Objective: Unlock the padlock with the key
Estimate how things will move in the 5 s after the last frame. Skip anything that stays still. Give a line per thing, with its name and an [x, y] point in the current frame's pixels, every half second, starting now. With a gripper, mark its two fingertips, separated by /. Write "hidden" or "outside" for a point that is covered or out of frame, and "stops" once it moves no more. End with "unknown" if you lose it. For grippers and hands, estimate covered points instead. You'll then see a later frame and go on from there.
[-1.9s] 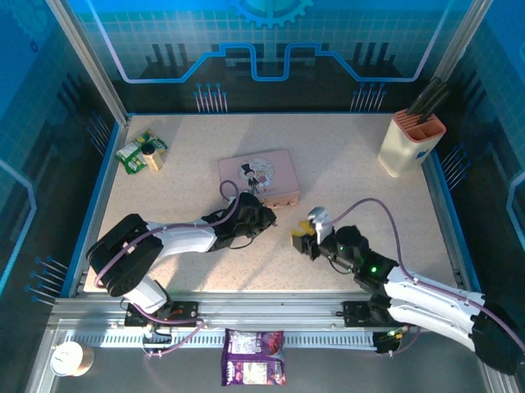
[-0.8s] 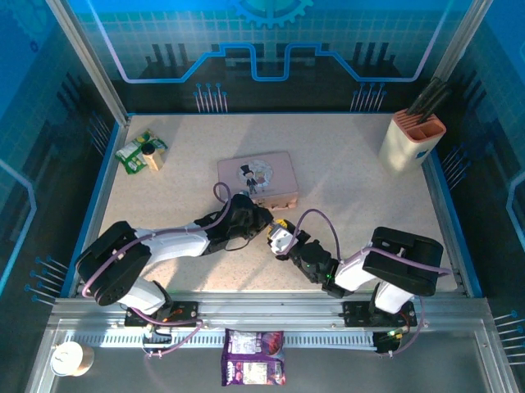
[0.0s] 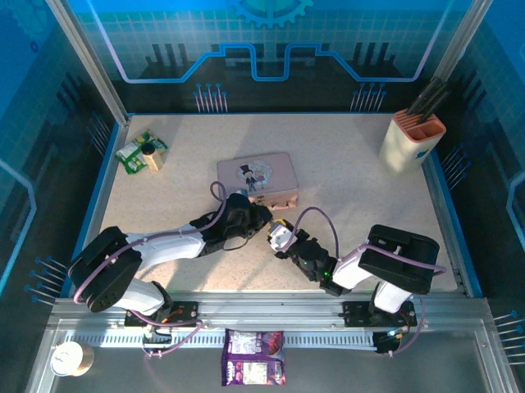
brass padlock: [265, 212] [266, 213] [266, 213] [266, 213] [266, 213] [268, 212] hidden hidden hidden hidden [278, 217]
small metal key: [272, 224] hidden hidden hidden hidden [276, 225] [278, 226] [280, 227] stops
robot's left gripper: [269, 216]/[271, 214] [270, 217]/[272, 215] [270, 218]/[272, 216] [271, 219]/[273, 217] [271, 219]/[272, 217] [273, 216]/[275, 215] [277, 217]/[280, 215] [280, 220]/[282, 218] [276, 221]/[279, 220] [276, 221]/[282, 220] [267, 217]/[278, 216]
robot's right gripper: [272, 226]/[277, 221] [273, 225]/[277, 221] [273, 227]/[277, 223] [273, 226]/[276, 223] [273, 226]/[275, 224] [275, 224]/[275, 224] [279, 225]/[280, 225] [280, 229]/[282, 229] [290, 221]/[302, 222] [301, 224]/[314, 225] [300, 225]/[312, 226]

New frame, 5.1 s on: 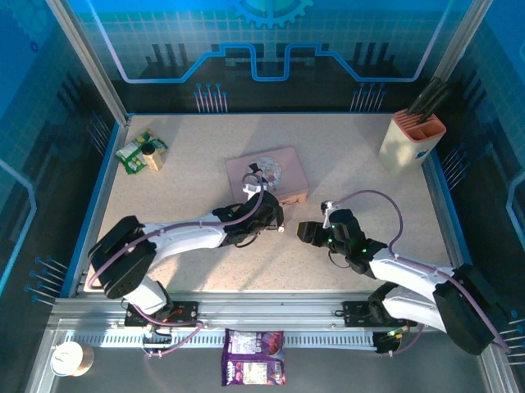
pink tin box: [267, 179] [267, 180] [267, 180] [267, 179] [267, 178] [267, 177] [267, 177] [269, 175] [271, 173] stops
brass padlock: [278, 217] [277, 216] [277, 216] [277, 215] [276, 214] [275, 212] [275, 212] [279, 206] [284, 200] [289, 195] [293, 193]
small metal key: [281, 228] [281, 228] [281, 228] [280, 228] [276, 226] [274, 224] [272, 223] [275, 218] [277, 212] [281, 207] [286, 205]
robot's left gripper: [265, 214]/[278, 213] [220, 191]/[240, 188] [220, 196]/[240, 192] [223, 196]/[243, 191] [224, 194]/[244, 190] [224, 195]/[244, 189] [224, 195]/[244, 190] [225, 196]/[245, 190] [230, 197]/[251, 192] stops
robot's right gripper: [299, 226]/[311, 227] [287, 219]/[298, 220] [281, 217]/[289, 218] [279, 219]/[284, 219] [276, 218]/[281, 218] [275, 217]/[277, 217] [277, 216]/[278, 217] [279, 215]/[279, 215] [284, 209]/[284, 209] [290, 202]/[290, 202] [294, 200]/[294, 200]

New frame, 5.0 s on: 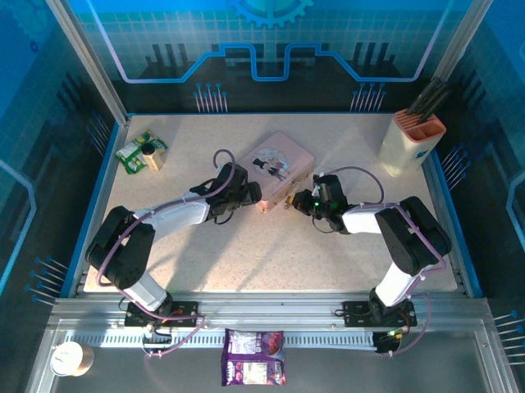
pink tin box: [274, 171] [276, 170] [277, 165] [281, 153] [283, 143] stops
brass padlock: [293, 193] [299, 183] [319, 180] [334, 190] [325, 207] [317, 216] [316, 219] stops
small metal key: [286, 205] [291, 192] [311, 189] [328, 201] [320, 220] [314, 228] [311, 229] stops
robot's left gripper: [234, 196]/[254, 192] [239, 196]/[259, 192] [239, 194]/[260, 190] [246, 172]/[267, 170] [247, 161]/[270, 160] [209, 177]/[238, 175] [182, 196]/[211, 189] [174, 197]/[204, 190] [163, 199]/[194, 192] [155, 195]/[185, 191] [168, 187]/[198, 188]
robot's right gripper: [294, 200]/[294, 200] [299, 188]/[300, 188] [311, 185]/[312, 185] [337, 193]/[337, 193] [325, 212]/[326, 212] [317, 222]/[317, 222] [315, 221]/[317, 222] [316, 219]/[332, 221] [338, 202]/[359, 203] [349, 200]/[374, 200] [351, 191]/[378, 190]

